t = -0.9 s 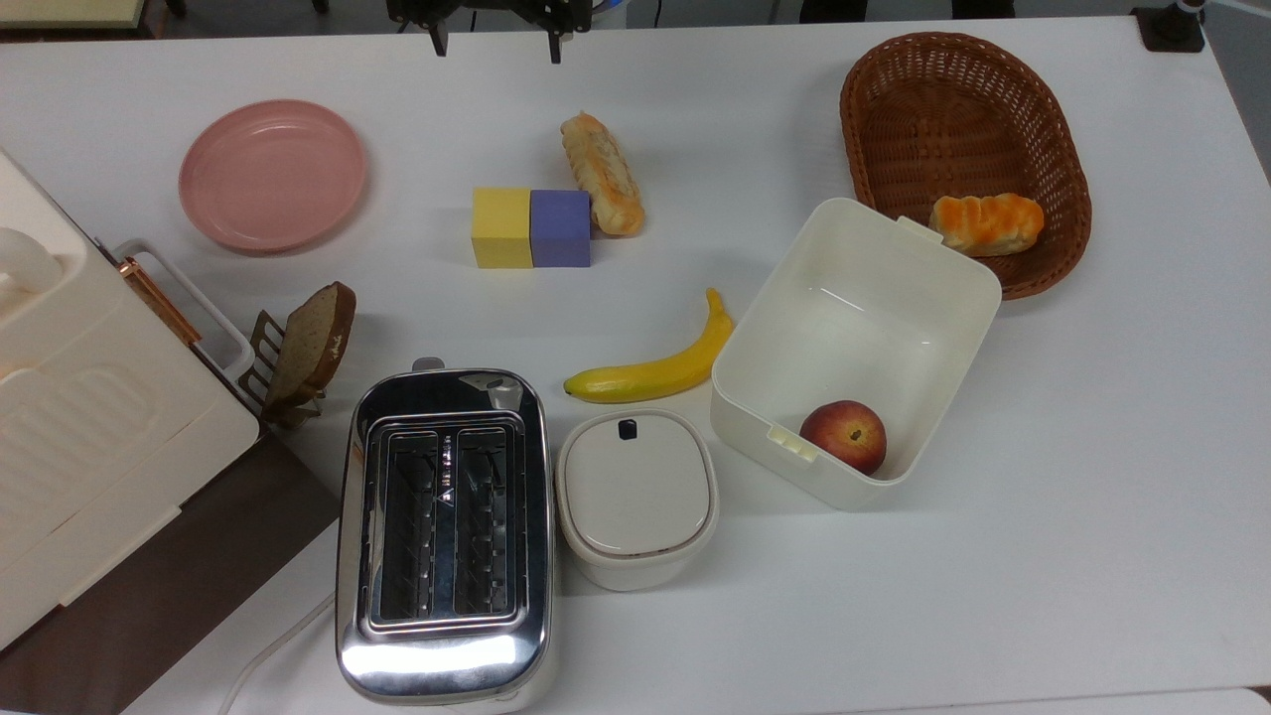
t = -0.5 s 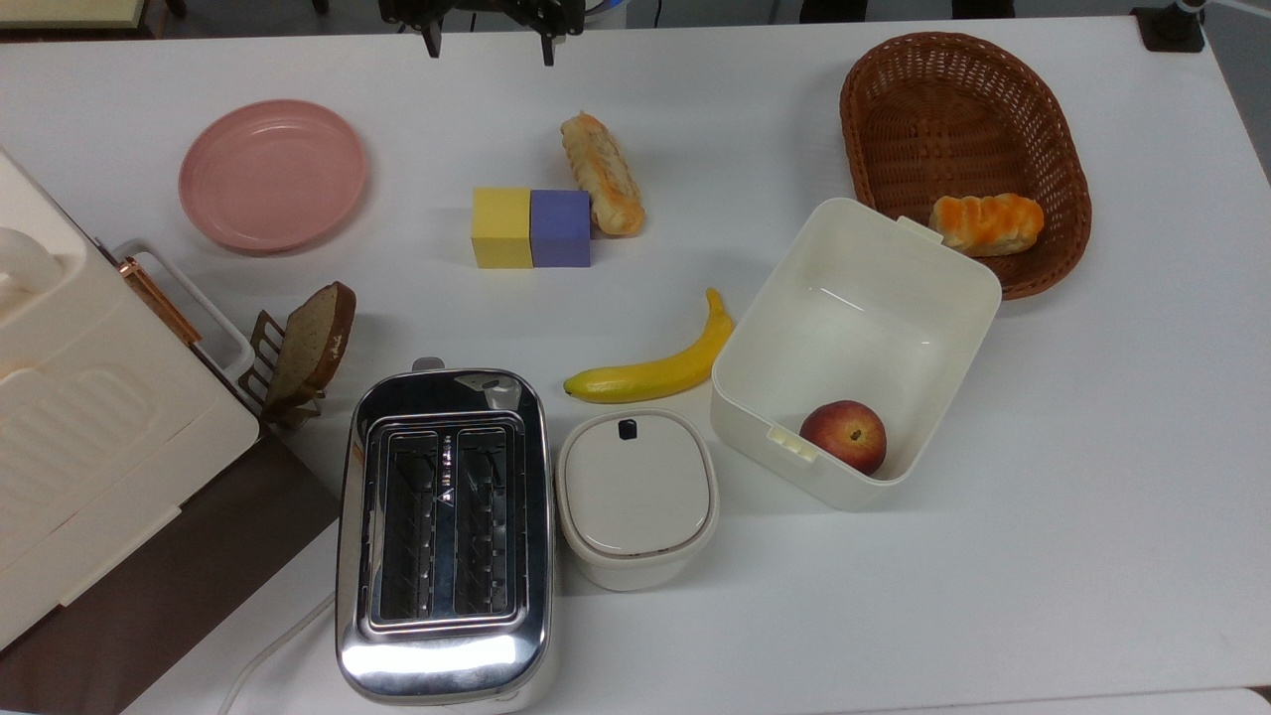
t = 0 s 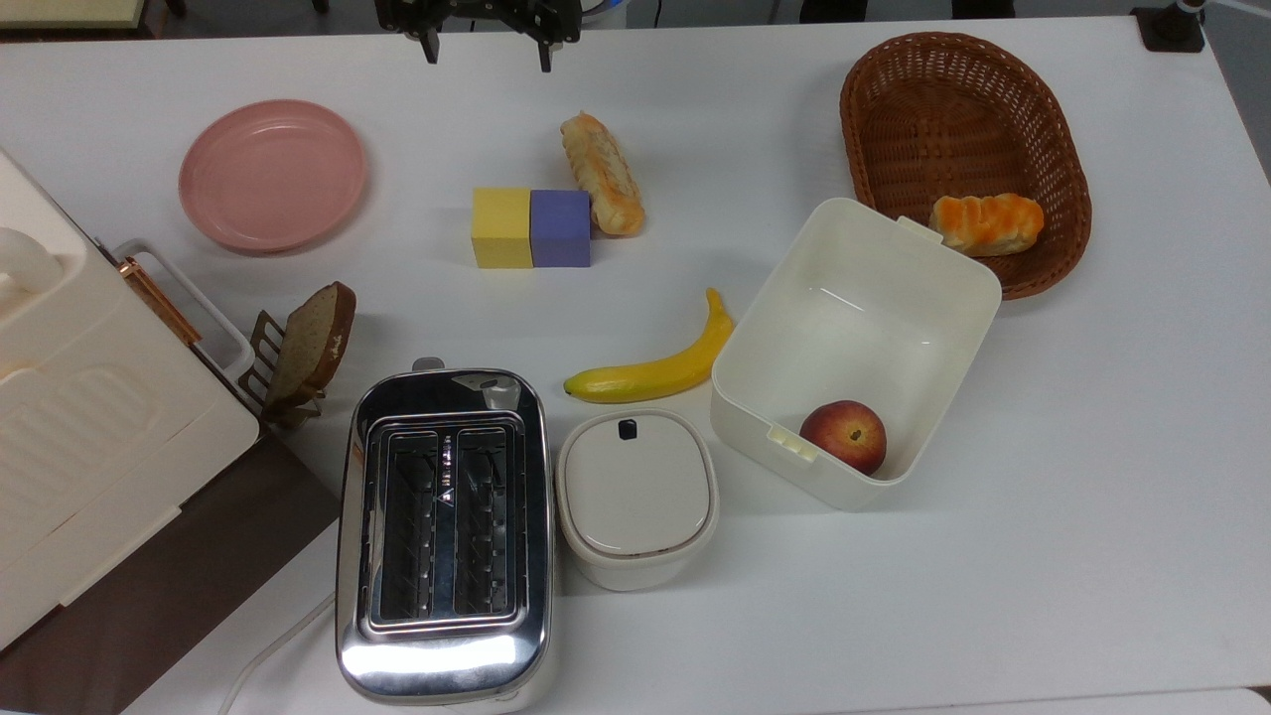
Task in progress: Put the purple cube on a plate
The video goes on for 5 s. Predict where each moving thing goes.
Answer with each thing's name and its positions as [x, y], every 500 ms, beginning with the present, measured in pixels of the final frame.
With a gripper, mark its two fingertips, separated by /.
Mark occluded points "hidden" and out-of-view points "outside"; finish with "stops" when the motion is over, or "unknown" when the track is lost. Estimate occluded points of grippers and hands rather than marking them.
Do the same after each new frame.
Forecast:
purple cube: [560, 228] [560, 228] [560, 228] [560, 228] [560, 228] [560, 228] [560, 228] [560, 228] [575, 230] [603, 233] [601, 239]
gripper: [439, 55]/[542, 62] [438, 57]/[542, 60] [418, 82]/[519, 85] [427, 169]/[518, 172] [506, 200]/[592, 200] [518, 219]/[601, 220] [522, 221]/[605, 222] [545, 220]/[628, 221] [552, 221]/[634, 222] [603, 229]/[684, 231] [575, 222]/[658, 221]

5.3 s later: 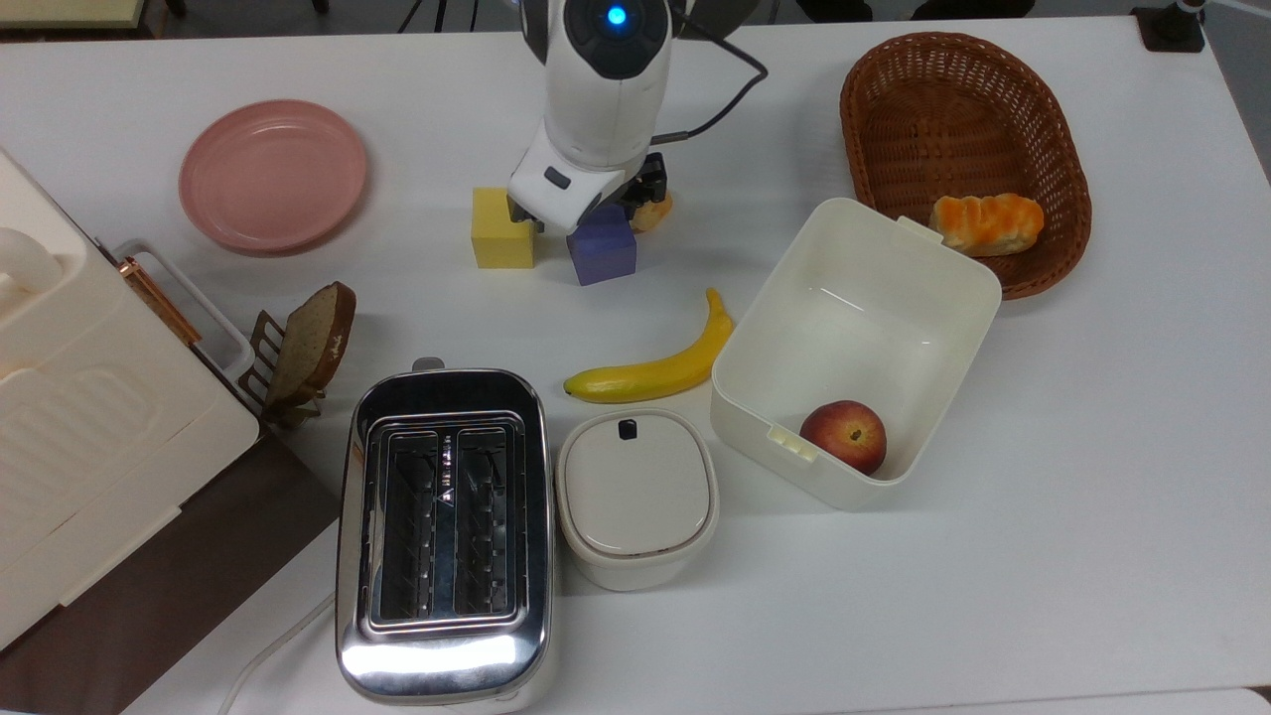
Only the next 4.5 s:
purple cube: [600, 242] [600, 242] [600, 242] [599, 217] [407, 169] [271, 150] [260, 168] [264, 183] stops
gripper: [545, 221]/[628, 209] [557, 225]/[637, 209] [569, 252]/[643, 236] [581, 230]/[636, 220] [371, 181]/[432, 178] [244, 149]/[298, 144] [229, 163]/[307, 156] [247, 144]/[339, 140] [396, 104]/[499, 113] unknown

